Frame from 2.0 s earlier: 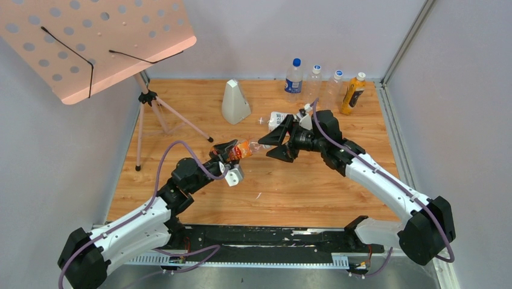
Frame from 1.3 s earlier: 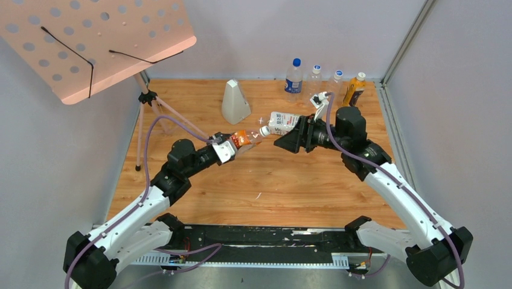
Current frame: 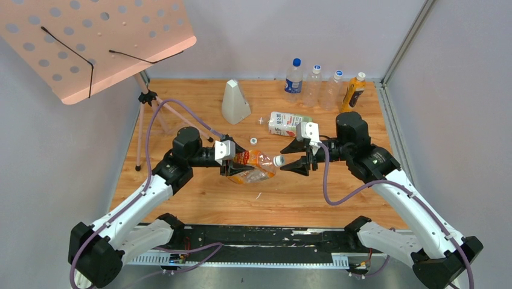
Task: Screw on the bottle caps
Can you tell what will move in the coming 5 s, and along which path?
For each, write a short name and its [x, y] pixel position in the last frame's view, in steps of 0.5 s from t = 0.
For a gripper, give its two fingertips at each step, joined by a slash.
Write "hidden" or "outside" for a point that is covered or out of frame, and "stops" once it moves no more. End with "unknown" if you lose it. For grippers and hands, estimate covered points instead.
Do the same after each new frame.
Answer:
orange-label bottle: [252, 166] [249, 163] [246, 161] [239, 156] [240, 154] [251, 158] [255, 172] [254, 174] [250, 173] [240, 162] [238, 155]
white bottle cap: [278, 160] [274, 157] [271, 154] [265, 152] [265, 150] [276, 156] [281, 171] [281, 172] [278, 170] [266, 158] [263, 150]
robot's left gripper: [253, 156]/[254, 168] [253, 155]/[253, 167] [244, 151]/[247, 162] [236, 148]/[240, 159] [236, 146]/[240, 157] [252, 152]/[253, 165] [256, 164]/[255, 176] [256, 164]/[255, 176] [252, 161]/[253, 173] [234, 151]/[238, 162] [236, 145]/[241, 155]
robot's right gripper: [280, 167]/[280, 153] [278, 163]/[278, 154] [268, 155]/[270, 150] [261, 150]/[265, 155] [274, 140]/[282, 145] [288, 163]/[293, 143] [286, 177]/[285, 156] [282, 180]/[281, 167] [277, 172]/[277, 164] [258, 154]/[262, 157] [260, 146]/[274, 145]

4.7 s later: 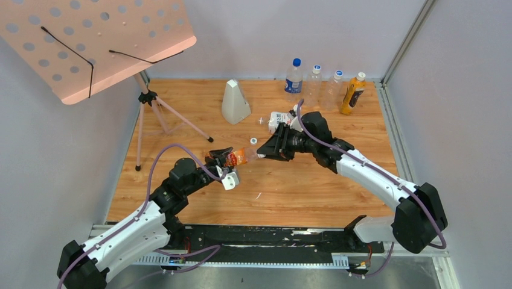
orange-label bottle: [235, 158] [240, 153] [244, 154] [248, 159] [252, 165] [252, 163] [248, 159] [246, 158] [251, 163] [253, 165] [250, 160]
white bottle cap: [261, 153] [265, 147] [269, 149] [274, 155] [278, 162] [277, 160] [273, 156] [272, 155] [277, 161] [279, 163] [275, 156]
robot's left gripper: [233, 149]/[237, 159] [237, 144]/[242, 155] [245, 146]/[250, 158] [250, 154]/[253, 166] [253, 158]/[254, 170] [252, 157]/[253, 169] [242, 148]/[247, 159] [243, 149]/[246, 160] [251, 155]/[254, 167] [253, 159]/[255, 172] [248, 151]/[252, 163]
robot's right gripper: [257, 151]/[262, 155] [271, 144]/[287, 134] [280, 159]/[295, 135] [281, 169]/[289, 145] [280, 168]/[283, 153] [277, 166]/[278, 158] [269, 148]/[274, 149] [272, 143]/[287, 141] [284, 168]/[290, 145] [280, 172]/[281, 157] [273, 157]/[276, 150]

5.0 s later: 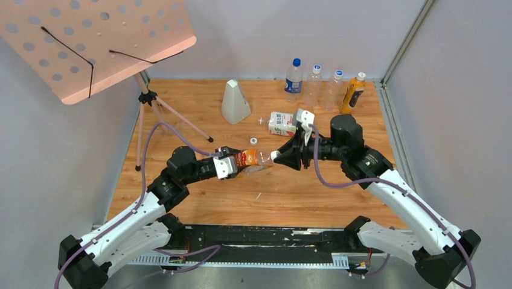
orange-label bottle: [250, 160] [248, 157] [246, 153] [246, 151] [277, 138] [336, 127] [366, 134] stops
white bottle cap: [275, 156] [274, 149] [272, 141] [271, 137] [297, 127] [350, 118] [379, 120] stops
robot's left gripper: [249, 153]/[252, 165] [244, 143]/[250, 155] [247, 141]/[253, 153] [247, 140]/[253, 151] [241, 131]/[255, 155] [216, 122]/[238, 135] [194, 122]/[220, 133] [189, 126]/[215, 133] [186, 126]/[212, 133] [188, 126]/[214, 133] [190, 126]/[216, 134]
robot's right gripper: [274, 159]/[276, 152] [274, 156]/[283, 143] [268, 143]/[277, 129] [262, 137]/[266, 130] [274, 128]/[279, 123] [349, 110]/[359, 110] [376, 120]/[384, 123] [373, 120]/[381, 123] [363, 119]/[384, 127] [351, 106]/[377, 107] [299, 119]/[313, 105]

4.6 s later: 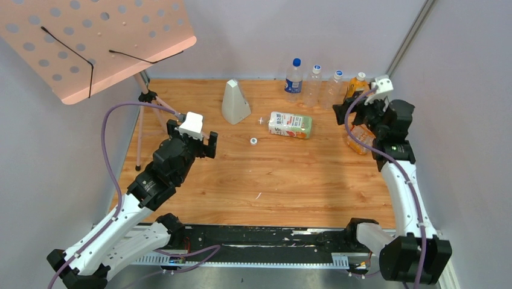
white-and-green-label bottle: [288, 125] [288, 125] [288, 128] [286, 146] [278, 171] [270, 178] stops
robot's left gripper: [189, 126]/[215, 133] [191, 126]/[216, 134] [192, 127]/[217, 135] [194, 127]/[219, 136] [199, 131]/[223, 140] [212, 142]/[235, 147] [225, 156]/[245, 160] [236, 165]/[254, 167] [246, 170]/[263, 169] [256, 167]/[277, 171] [256, 174]/[278, 179]
robot's right gripper: [334, 105]/[359, 99] [295, 118]/[308, 104] [287, 125]/[298, 115] [287, 145]/[299, 140] [271, 178]/[288, 177] [267, 161]/[283, 163] [268, 160]/[287, 168] [268, 163]/[279, 171] [272, 163]/[280, 172] [281, 147]/[298, 159] [305, 146]/[325, 158]

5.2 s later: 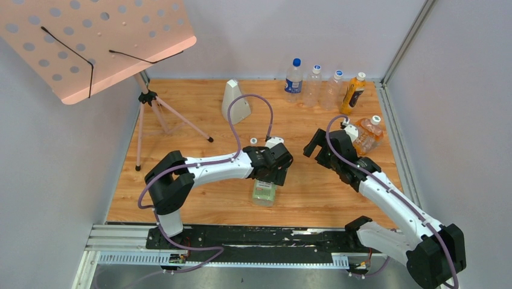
white-and-green-label bottle: [266, 179] [265, 178] [257, 171] [237, 158] [220, 140] [208, 132] [201, 132] [198, 132] [199, 133] [215, 144] [234, 159]
white bottle cap: [254, 141] [254, 141] [254, 141] [254, 141] [254, 141] [254, 141] [254, 141] [254, 142] [256, 144] [283, 170] [291, 181]
robot's left gripper: [256, 175]/[278, 180] [257, 175]/[278, 180] [249, 168]/[270, 174] [231, 157]/[253, 163] [209, 138]/[233, 146] [199, 131]/[224, 142] [190, 131]/[215, 141] [185, 131]/[211, 140] [186, 131]/[211, 141] [199, 134]/[221, 149] [229, 148]/[243, 171]
robot's right gripper: [305, 148]/[326, 159] [301, 156]/[324, 163] [296, 167]/[319, 172] [295, 177]/[318, 181] [294, 165]/[317, 168] [282, 143]/[303, 143] [255, 137]/[270, 133] [248, 142]/[258, 138] [253, 141]/[257, 139] [279, 166]/[284, 164] [286, 179]/[296, 177]

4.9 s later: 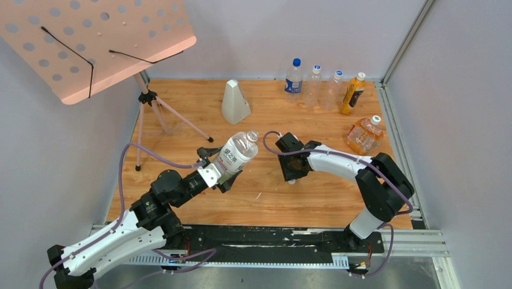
white-and-green-label bottle: [233, 157] [235, 162] [238, 167] [240, 168] [243, 168] [245, 168] [247, 170] stops
white bottle cap: [291, 181] [291, 182] [290, 183] [290, 180] [288, 163] [287, 158] [282, 165] [278, 169] stops
robot's left gripper: [227, 147]/[242, 169] [234, 156]/[244, 180] [232, 157]/[241, 181] [232, 158]/[241, 182] [233, 162]/[240, 186] [235, 157]/[239, 181] [241, 159]/[241, 184] [243, 160]/[243, 185] [244, 164]/[244, 189] [245, 166]/[243, 191] [244, 161]/[244, 186]
robot's right gripper: [287, 179]/[295, 177] [282, 175]/[298, 172] [285, 181]/[298, 179] [287, 181]/[295, 180] [285, 168]/[292, 166] [286, 159]/[290, 152] [280, 170]/[281, 161] [278, 174]/[277, 165] [277, 176]/[275, 166] [275, 174]/[273, 165] [272, 167]/[271, 159]

